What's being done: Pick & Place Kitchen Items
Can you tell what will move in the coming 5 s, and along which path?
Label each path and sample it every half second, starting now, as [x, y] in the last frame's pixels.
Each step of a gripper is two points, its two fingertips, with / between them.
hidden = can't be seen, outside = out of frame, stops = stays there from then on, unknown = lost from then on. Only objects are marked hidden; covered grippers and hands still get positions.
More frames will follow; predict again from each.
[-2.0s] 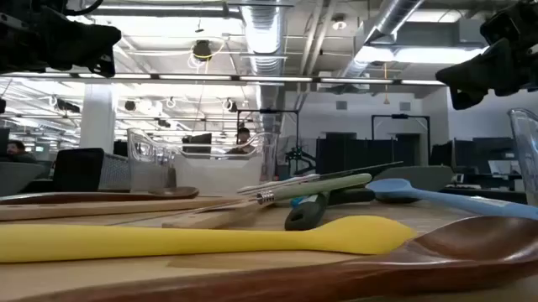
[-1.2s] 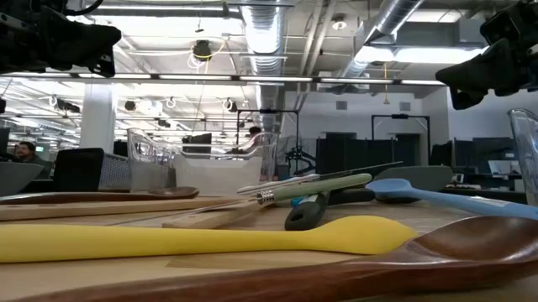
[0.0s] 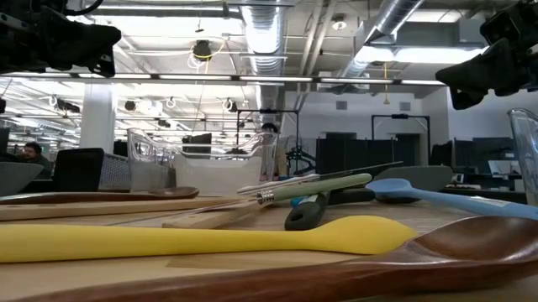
robot's left gripper: [118, 36]/[118, 35] [118, 36]/[118, 35] [118, 36]/[118, 35] [118, 36]/[118, 35] [118, 36]/[118, 35] [118, 36]/[118, 35] [118, 35]/[118, 35] [118, 30]/[117, 30] [119, 30]/[118, 30] outside [146, 12]/[145, 11]
robot's right gripper: [437, 77]/[437, 77] [437, 77]/[437, 77] [437, 77]/[437, 77] [437, 77]/[437, 77] [437, 77]/[437, 77] [436, 77]/[436, 77] [436, 76]/[436, 76] [436, 76]/[436, 76] [436, 76]/[436, 76] [435, 56]/[435, 56] [440, 35]/[440, 35]

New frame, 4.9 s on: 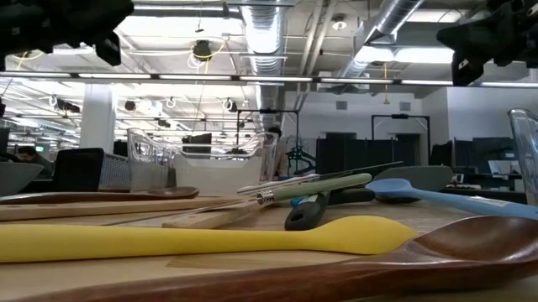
robot's left gripper: [134, 8]/[134, 7] [205, 11]/[205, 10] [265, 18]/[265, 17] [318, 61]/[318, 60] [321, 104]/[321, 104] [322, 111]/[323, 110] [320, 115]/[320, 110] [303, 144]/[304, 139] [319, 131]/[322, 126] [350, 75]/[354, 68] [355, 41]/[359, 36]
robot's right gripper: [439, 35]/[439, 35] [440, 36]/[440, 36] [440, 47]/[440, 47] [438, 50]/[438, 50] [437, 54]/[437, 54] [437, 55]/[437, 55] stops

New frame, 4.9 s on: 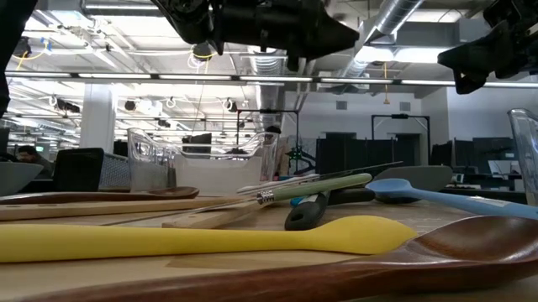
robot's left gripper: [355, 40]/[359, 35] [353, 47]/[356, 41] [383, 72]/[386, 67] [332, 123]/[333, 121] [309, 151]/[309, 150] [315, 148]/[316, 145] [314, 160]/[316, 156] [305, 174]/[308, 172] [307, 175]/[310, 174] [312, 166]/[315, 164] [318, 117]/[321, 111]

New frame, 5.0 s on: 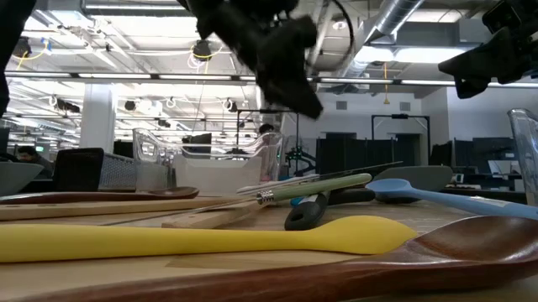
knife with white and teal handle: [318, 177] [318, 177] [318, 177] [318, 177] [318, 177] [318, 177] [318, 177] [318, 177] [317, 175] [312, 174] [295, 180]
utensil with dark grey handle: [309, 208] [309, 208] [309, 208] [309, 208] [309, 208] [309, 208] [309, 208] [309, 208] [317, 202] [322, 199] [319, 208]
robot's left gripper: [318, 117]/[321, 111] [349, 112]/[354, 107] [372, 111]/[378, 105] [319, 130]/[321, 127] [287, 98]/[287, 98] [242, 91]/[242, 91] [237, 77]/[237, 77] stops
robot's right gripper: [440, 67]/[440, 67] [439, 57]/[439, 57] [440, 55]/[440, 55] [422, 67]/[422, 67] [384, 85]/[384, 85] [362, 127]/[362, 127] [359, 153]/[359, 153] [357, 150]/[355, 152] [359, 150]/[351, 156] [366, 190]/[359, 191] [369, 186]/[364, 188]

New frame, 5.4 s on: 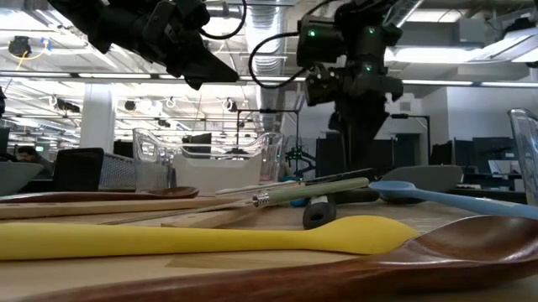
knife with white and teal handle: [292, 182] [292, 182] [292, 182] [292, 182] [292, 182] [289, 183] [288, 182] [288, 179] [286, 170] [284, 154] [280, 124]
robot's right gripper: [352, 162]/[348, 164] [347, 150]/[343, 153] [344, 157]/[340, 159] [347, 171]/[343, 173] [347, 172]/[342, 174] [347, 181]/[342, 182] [349, 193]/[345, 193] [349, 189]/[348, 189] [348, 172]/[347, 172] [348, 162]/[346, 162] [348, 110]/[347, 111]

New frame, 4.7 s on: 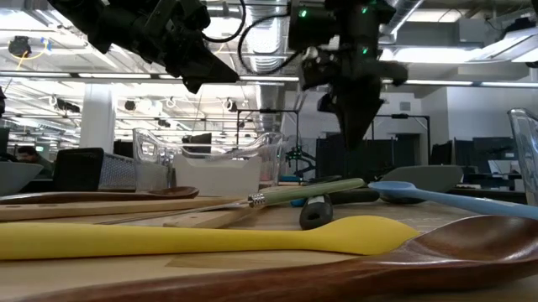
knife with white and teal handle: [282, 146] [279, 110] [275, 79] [270, 70] [271, 69] [271, 60] [272, 63] [276, 61] [280, 61] [263, 43] [235, 55]
robot's left gripper: [237, 79]/[237, 79] [240, 84]/[240, 84] [237, 72]/[237, 61] [243, 66]/[242, 45] [267, 71]/[265, 48] [264, 64]/[263, 51] [264, 58]/[264, 57] [265, 59]/[265, 58] [266, 68]/[266, 67] [257, 53]/[257, 52] [226, 61]/[226, 61]
robot's right gripper: [349, 147]/[348, 147] [347, 101]/[346, 100] [345, 99]/[344, 98] [340, 92]/[338, 91] [343, 92]/[342, 92] [344, 92]/[342, 92] [346, 92]/[343, 91] [369, 53]/[365, 53] [404, 26]/[404, 26] [404, 15]/[404, 15] [389, 45]/[389, 45]

